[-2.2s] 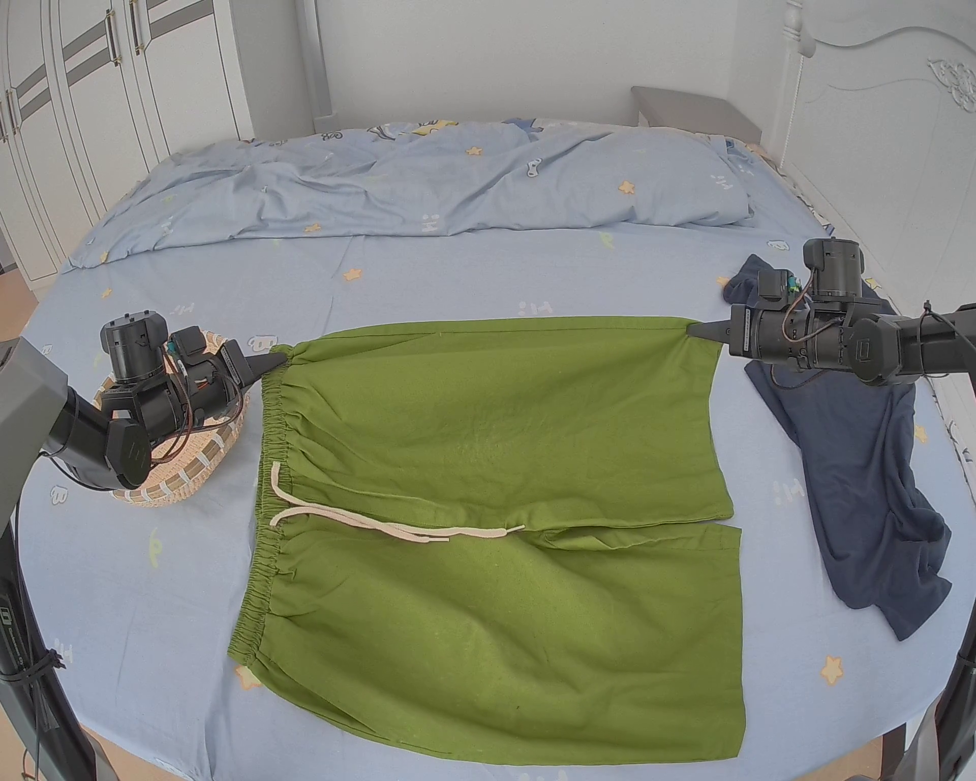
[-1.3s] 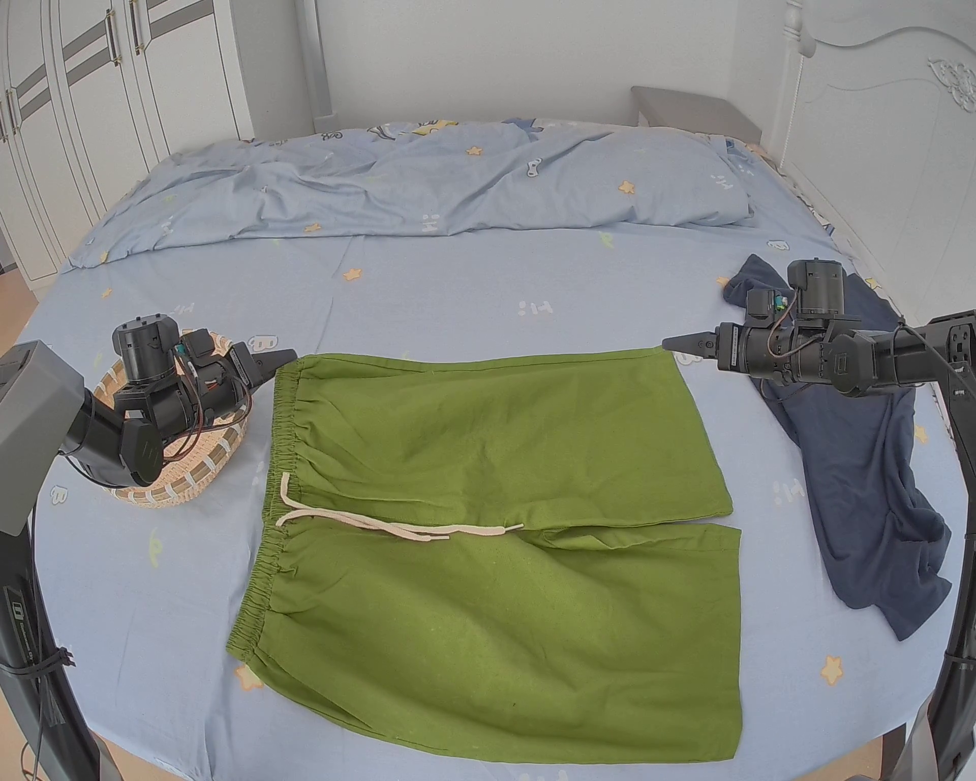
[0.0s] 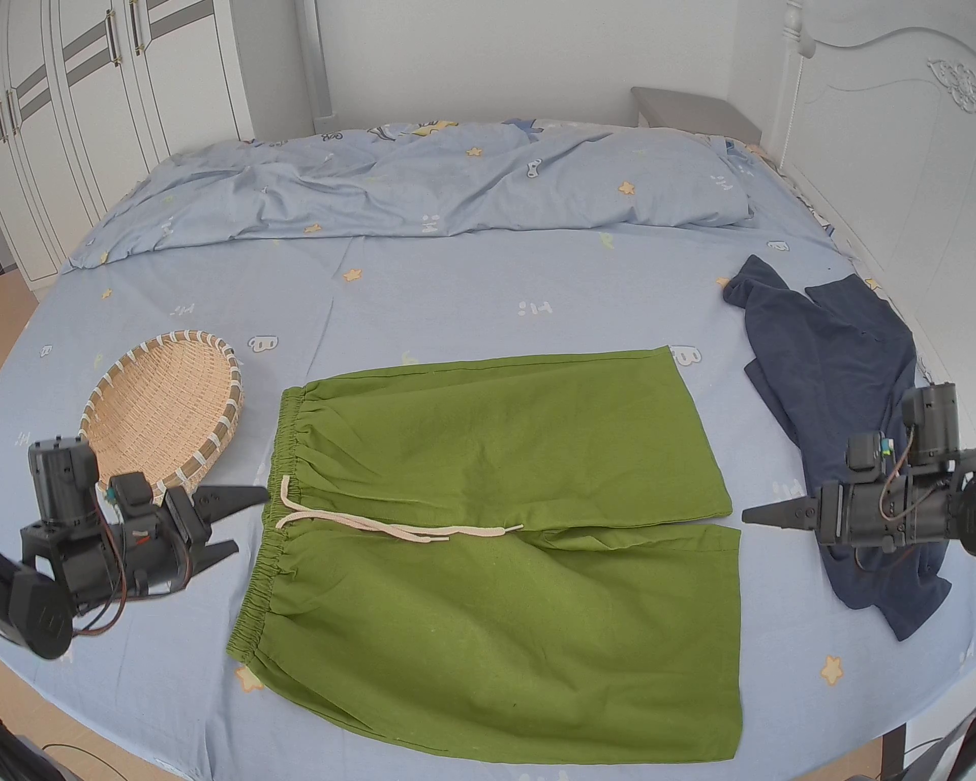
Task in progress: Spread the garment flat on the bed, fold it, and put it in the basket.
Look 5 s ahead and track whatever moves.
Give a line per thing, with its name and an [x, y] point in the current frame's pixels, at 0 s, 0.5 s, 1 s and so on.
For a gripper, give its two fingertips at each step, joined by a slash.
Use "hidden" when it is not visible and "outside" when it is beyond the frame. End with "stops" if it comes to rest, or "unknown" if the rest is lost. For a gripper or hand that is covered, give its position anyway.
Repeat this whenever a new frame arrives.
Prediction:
robot's left gripper: [232, 538]/[261, 490] [233, 647]/[264, 615] [231, 669]/[268, 643] [231, 652]/[267, 623] [248, 637]/[256, 630] [243, 644]/[246, 641] stops
robot's right gripper: [740, 517]/[777, 519] [766, 568]/[798, 560] [767, 570]/[799, 562] [767, 570]/[799, 562] [769, 569]/[801, 560] [762, 651]/[795, 635] [730, 777]/[764, 744] outside/[734, 750] outside/[720, 758] [677, 780]/[711, 755] [699, 772]/[701, 770]

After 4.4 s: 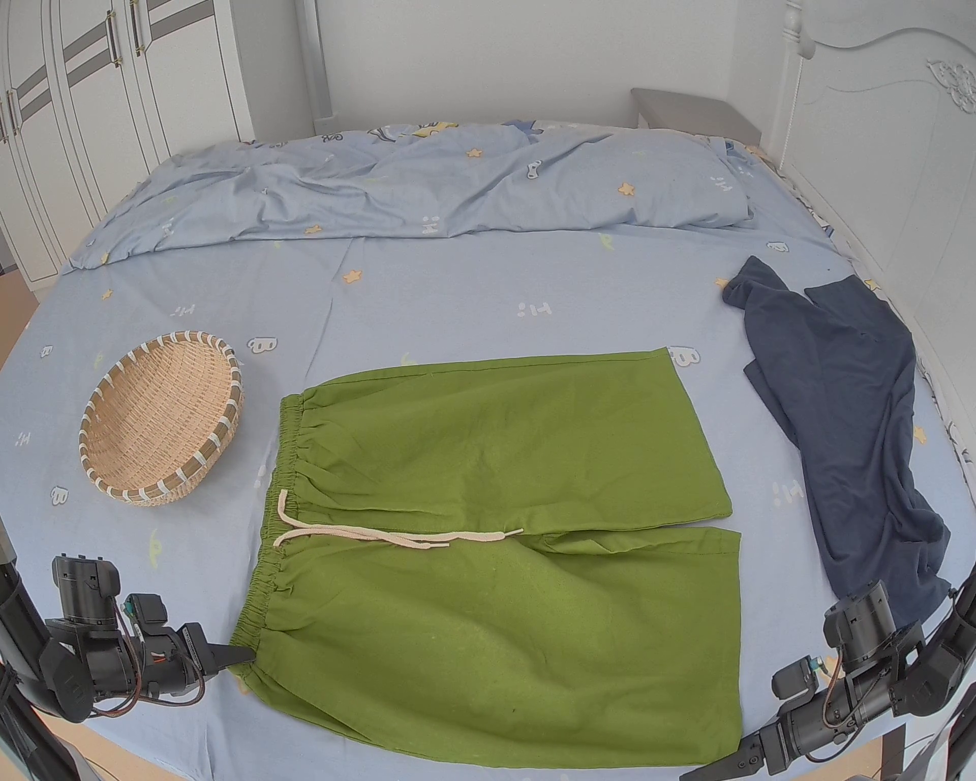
green drawstring shorts: [502, 558] [502, 558] [502, 559] [501, 551] [501, 529] [501, 505] [504, 478] [509, 461] [513, 448] [514, 444] [515, 440]
robot's left gripper: [243, 650]/[247, 647] [243, 650]/[247, 647] [244, 653]/[248, 651] [252, 671]/[256, 668] [255, 652]/[259, 647] [234, 541]/[239, 533] [240, 481]/[245, 474] [247, 427]/[252, 420] [252, 408]/[256, 401] [262, 394]/[266, 387] [268, 398]/[272, 391]
robot's right gripper: [677, 780]/[711, 754] [694, 775]/[704, 767] [704, 771]/[706, 770] [743, 704]/[744, 703] [755, 651]/[757, 650] [766, 532]/[767, 533] [751, 411]/[752, 413] [727, 345]/[729, 348] [707, 322]/[709, 324] [702, 309]/[703, 311] [692, 309]/[693, 311]

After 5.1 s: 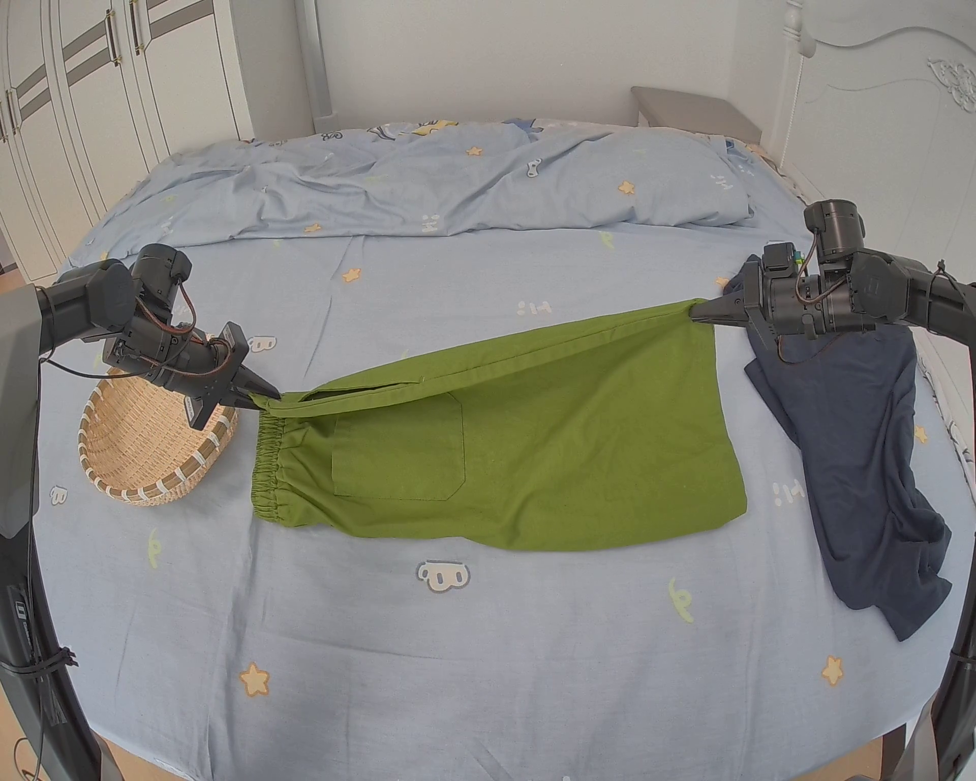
green drawstring shorts: [515, 439] [509, 443] [503, 447] stops
robot's left gripper: [268, 400]/[273, 393] [260, 421]/[283, 386] [254, 429]/[295, 367] [257, 406]/[300, 341] [294, 375]/[337, 323] [298, 395]/[338, 346] [284, 397]/[324, 345] [266, 432]/[300, 383] [261, 451]/[296, 408] [261, 456]/[296, 414] [264, 447]/[300, 405]
robot's right gripper: [690, 316]/[692, 317] [682, 328]/[687, 333] [670, 309]/[700, 342] [681, 371]/[709, 400] [694, 398]/[717, 420] [704, 391]/[725, 413] stops

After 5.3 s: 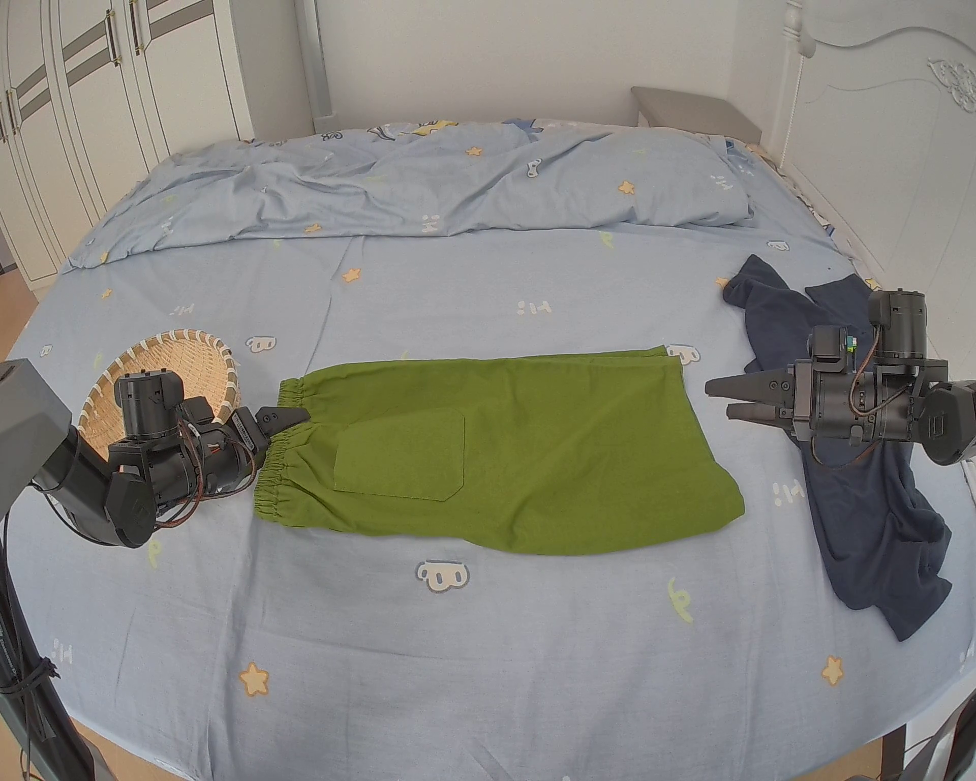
green drawstring shorts: [497, 451] [497, 451] [497, 451] [497, 451] [496, 449] [494, 448] [494, 448] [494, 449] [495, 450] [502, 456] [514, 500]
robot's left gripper: [265, 452]/[301, 412] [268, 466]/[307, 431] [275, 468]/[314, 432] [298, 447]/[307, 438] [295, 437]/[301, 431] [295, 431]/[302, 424] [295, 430]/[301, 423] [295, 431]/[302, 424] [295, 430]/[301, 424] [295, 445]/[301, 439] [280, 465]/[287, 457]
robot's right gripper: [703, 390]/[724, 410] [702, 392]/[723, 412] [703, 391]/[724, 411] [706, 387]/[727, 408] [708, 396]/[731, 418] [683, 420]/[714, 440] [661, 428]/[697, 442] [649, 441]/[680, 457] [684, 434]/[686, 436] [697, 424]/[699, 426] [753, 420]/[755, 423]

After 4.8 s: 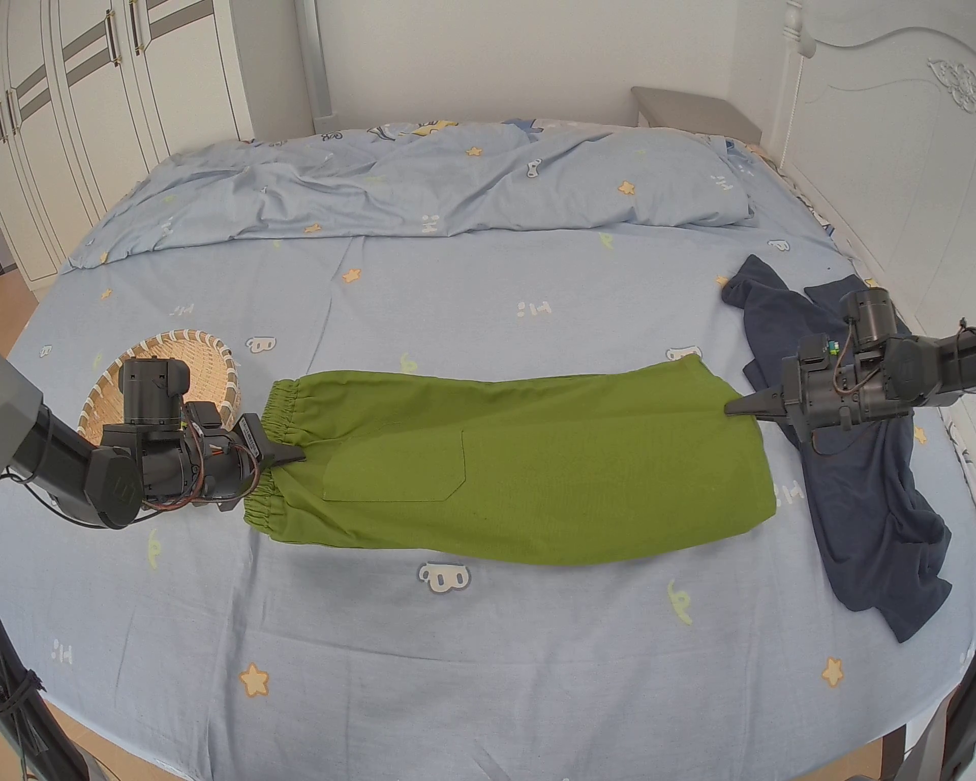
green drawstring shorts: [512, 465] [517, 552] [522, 624] [513, 632] [468, 628] [433, 619] [462, 610] [522, 612] [558, 621] [569, 630] [574, 635]
robot's left gripper: [286, 457]/[293, 450] [282, 536]/[290, 529] [276, 621]/[284, 616] [274, 634]/[282, 630] [220, 595]/[228, 591] [194, 560]/[203, 555] [272, 515]/[286, 513] [447, 521]/[466, 520] [563, 549]/[583, 546] [614, 574]/[639, 570] [621, 572]/[735, 536]
robot's right gripper: [729, 410]/[731, 413] [768, 489]/[770, 491] [766, 589]/[768, 590] [744, 588]/[763, 600] [759, 560]/[779, 571] [768, 493]/[784, 504] [775, 479]/[789, 492] [777, 478]/[792, 489] [772, 482]/[788, 493] stops

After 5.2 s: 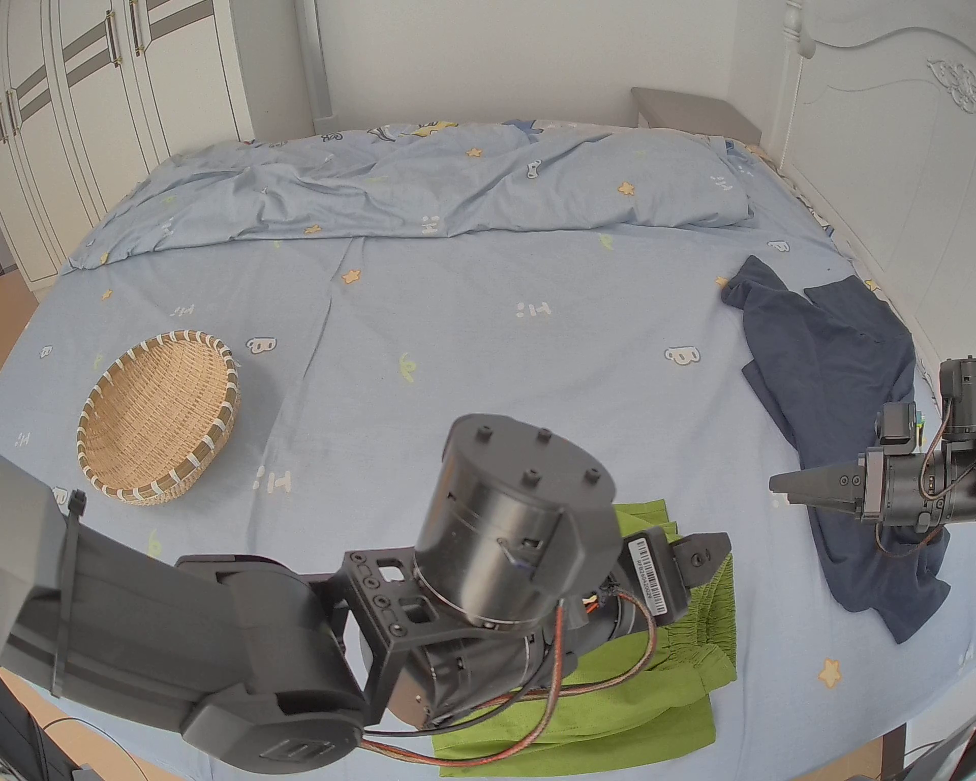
green drawstring shorts: [575, 636] [575, 636] [578, 637] [581, 638] [586, 641] [586, 641] [586, 641] [554, 619] [474, 552] [411, 477] [403, 463]
robot's left gripper: [606, 573]/[717, 534] [441, 574]/[507, 524] [426, 568]/[479, 522] [439, 588]/[491, 544] [455, 614]/[510, 577] [484, 636]/[543, 612] [521, 655]/[572, 641] [503, 625]/[510, 622] [436, 500]/[444, 495] [380, 411]/[388, 406] [381, 414]/[389, 409]
robot's right gripper: [768, 485]/[786, 495] [714, 549]/[733, 543] [637, 689]/[669, 663] [663, 757]/[697, 726] [673, 728]/[705, 696] [710, 565]/[729, 546] [756, 513]/[763, 502] [783, 416]/[781, 429] [761, 381]/[770, 407] [748, 382]/[762, 412] [749, 382]/[762, 412]

